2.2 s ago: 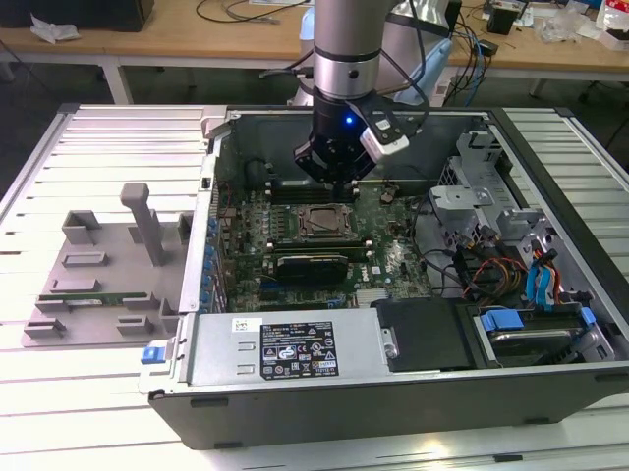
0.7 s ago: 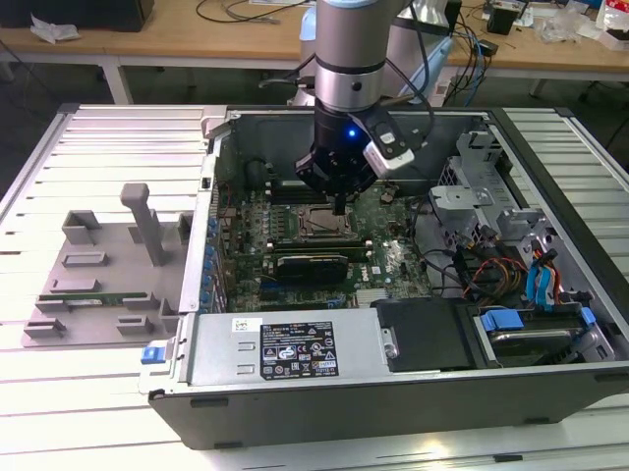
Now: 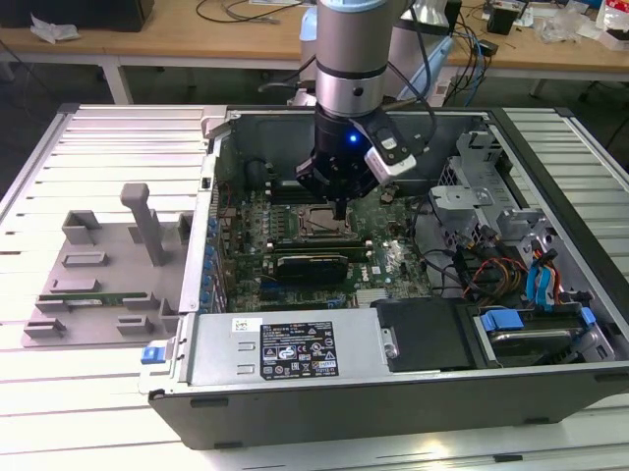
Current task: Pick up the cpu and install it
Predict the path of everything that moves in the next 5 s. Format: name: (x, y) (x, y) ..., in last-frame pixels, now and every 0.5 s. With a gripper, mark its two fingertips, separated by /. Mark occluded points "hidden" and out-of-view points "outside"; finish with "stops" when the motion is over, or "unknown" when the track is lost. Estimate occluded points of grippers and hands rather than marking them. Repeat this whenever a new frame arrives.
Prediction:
gripper: (340, 217)/(340, 217) (340, 220)/(340, 220) (341, 225)/(341, 225) (336, 224)/(335, 224) (327, 228)/(326, 228) (317, 235)/(316, 236) (308, 237)/(307, 237) (303, 237)/(303, 237) (296, 237)/(296, 237) stops

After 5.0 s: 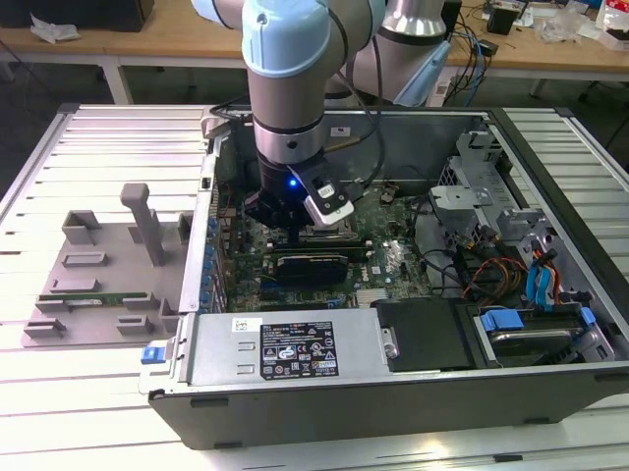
gripper: (295, 239)/(294, 239) (294, 236)/(293, 236) (294, 235)/(293, 235) (294, 236)/(293, 236) (294, 233)/(294, 233) (303, 232)/(303, 233) (310, 232)/(310, 232) (319, 232)/(318, 232) (322, 232)/(321, 232) stops

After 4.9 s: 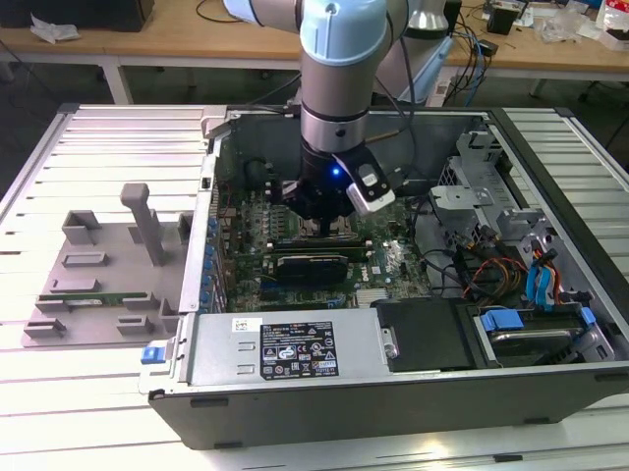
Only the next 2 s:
gripper: (324, 231)/(324, 231) (325, 223)/(325, 223) (326, 217)/(325, 217) (326, 212)/(326, 212) (327, 209)/(326, 209)

